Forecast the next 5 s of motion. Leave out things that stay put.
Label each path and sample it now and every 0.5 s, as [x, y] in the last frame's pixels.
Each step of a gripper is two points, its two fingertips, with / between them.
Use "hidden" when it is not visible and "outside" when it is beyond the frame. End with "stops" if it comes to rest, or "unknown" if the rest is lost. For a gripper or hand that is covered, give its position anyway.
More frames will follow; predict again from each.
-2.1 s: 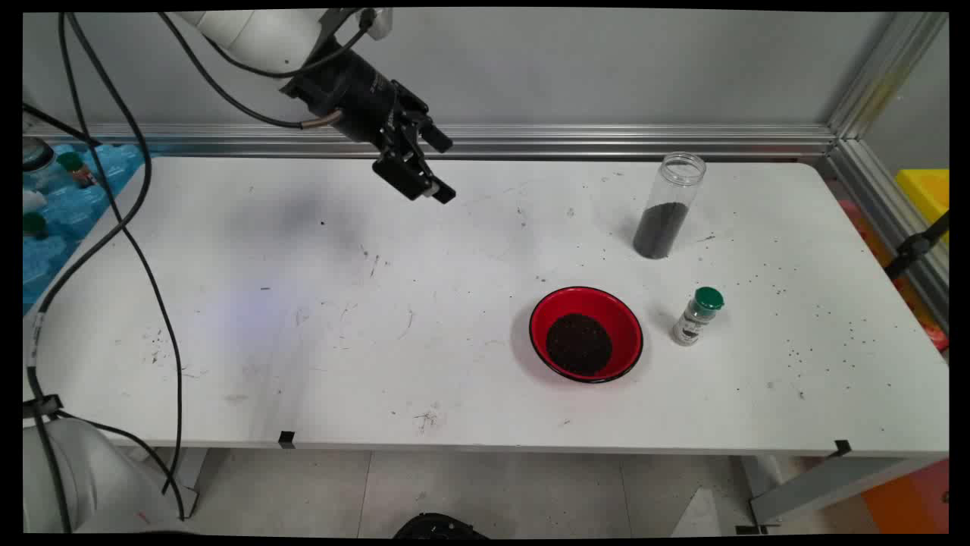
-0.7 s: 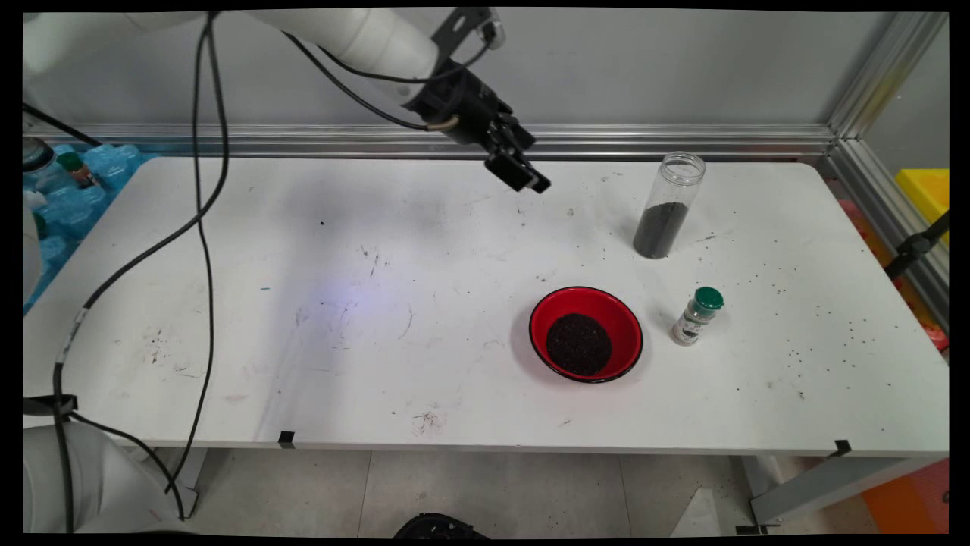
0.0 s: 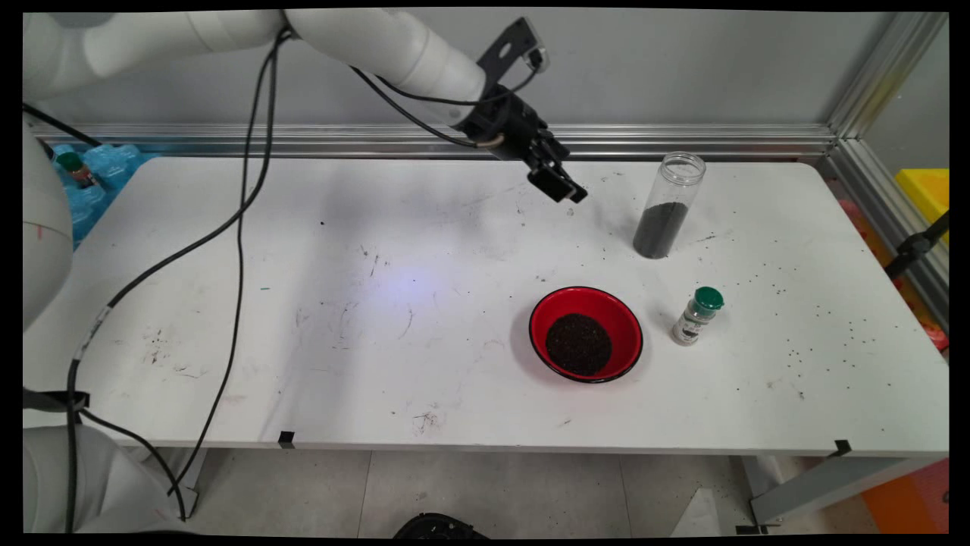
clear plastic jar with dark granules: [668, 206] [668, 206] [668, 206] [668, 206] [668, 206] [668, 206] [668, 206] [668, 206] [670, 204] [677, 194] [685, 183]
black two-finger gripper: [584, 199]/[567, 156] [605, 204]/[587, 163] [624, 212]/[606, 173] [640, 218]/[622, 180] [654, 222]/[636, 185] [662, 226]/[646, 189] [669, 231]/[654, 194] [674, 233]/[660, 197] [674, 227]/[665, 202] [682, 217]/[673, 194] [691, 206]/[682, 183]

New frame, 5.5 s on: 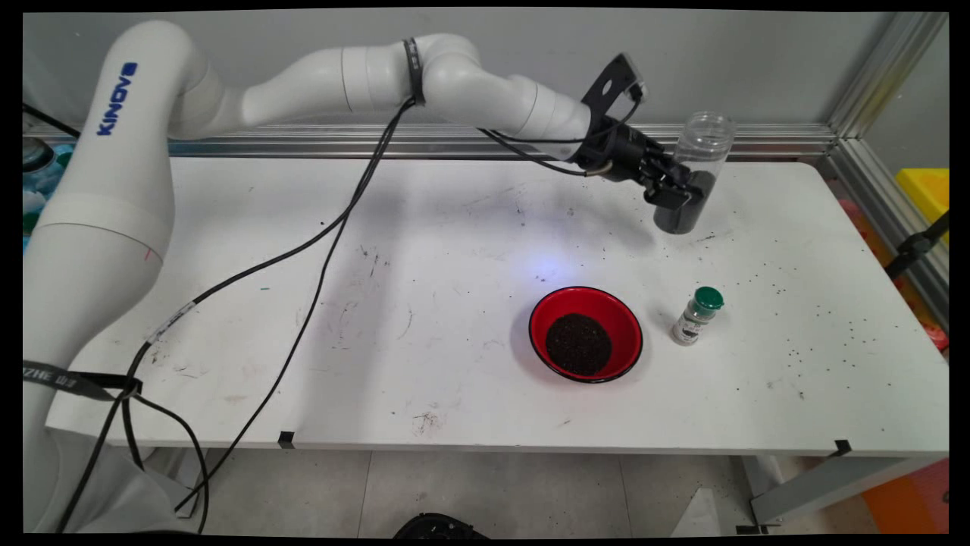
clear plastic jar with dark granules: [693, 173] [698, 153] [690, 143] [677, 155] [664, 168] [651, 187] [641, 202] [632, 214] [626, 220] stops
black two-finger gripper: [699, 196]/[690, 173] [703, 179]/[694, 154] [691, 171]/[687, 144] [671, 187]/[681, 155] [652, 202]/[674, 167] [637, 213]/[664, 175] [626, 220]/[658, 183] [618, 220]/[653, 194] [615, 219]/[650, 204] [614, 218]/[649, 213] [617, 216]/[649, 216]

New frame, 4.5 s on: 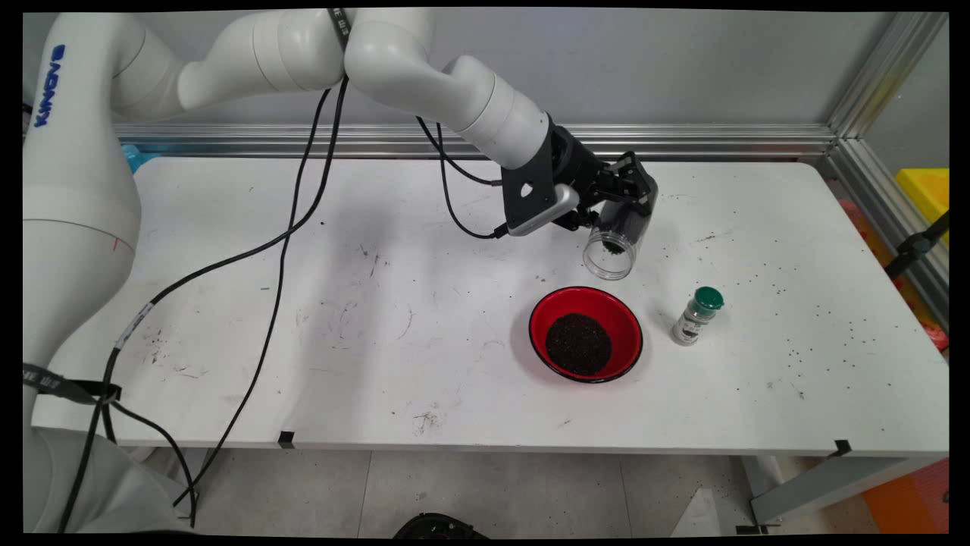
clear plastic jar with dark granules: [621, 224] [622, 226] [623, 228] [623, 228] [624, 229] [628, 227] [632, 226] [637, 224] [644, 223] [649, 223] [653, 223]
black two-finger gripper: [614, 218]/[649, 212] [617, 216]/[649, 216] [620, 214]/[649, 219] [623, 212]/[649, 221] [627, 211]/[649, 223] [633, 209]/[654, 224] [639, 207]/[658, 224] [645, 206]/[663, 224] [653, 205]/[668, 224] [660, 205]/[673, 226] [663, 205]/[677, 226]

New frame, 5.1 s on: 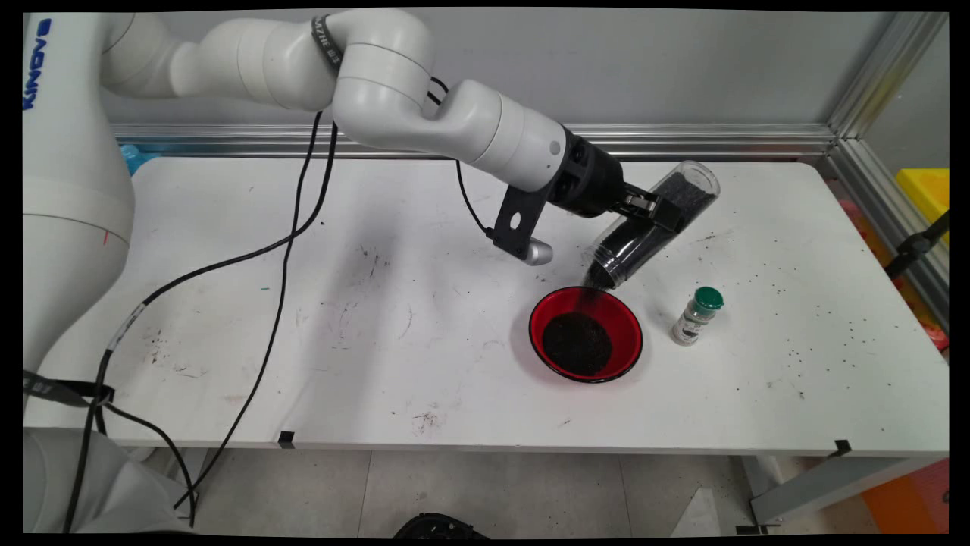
black two-finger gripper: [664, 205]/[677, 226] [665, 205]/[679, 226] [667, 205]/[681, 226] [667, 205]/[681, 226] [668, 205]/[683, 225] [665, 206]/[683, 223] [655, 208]/[678, 219] [643, 211]/[671, 213] [632, 217]/[665, 206] [629, 220]/[668, 202] [631, 224]/[671, 195]

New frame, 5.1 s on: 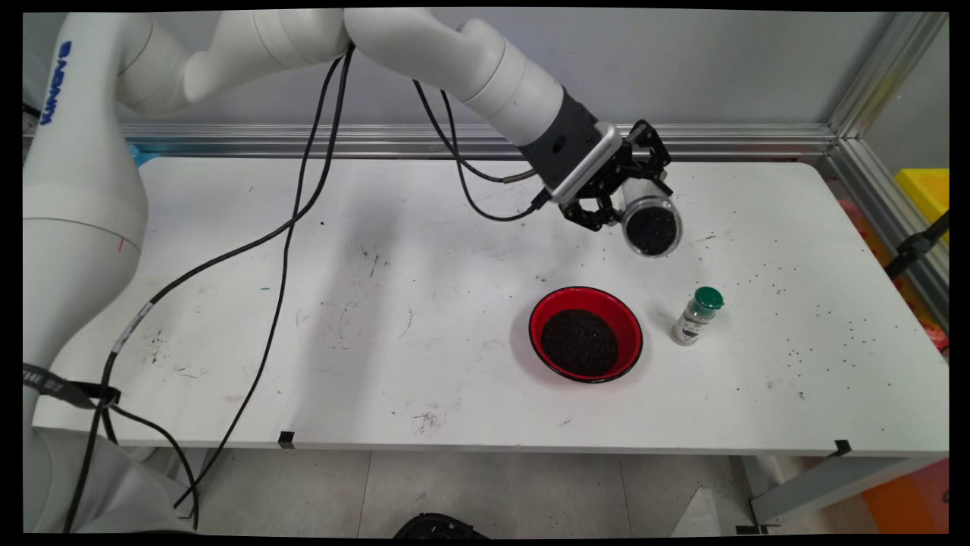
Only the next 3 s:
clear plastic jar with dark granules: [647, 214] [662, 202] [677, 190] [686, 177] [683, 184] [678, 192] [674, 199]
black two-finger gripper: [632, 224]/[671, 193] [642, 227]/[678, 183] [661, 218]/[684, 177] [675, 206]/[682, 169] [674, 211]/[678, 177] [672, 218]/[674, 186] [670, 224]/[670, 194]

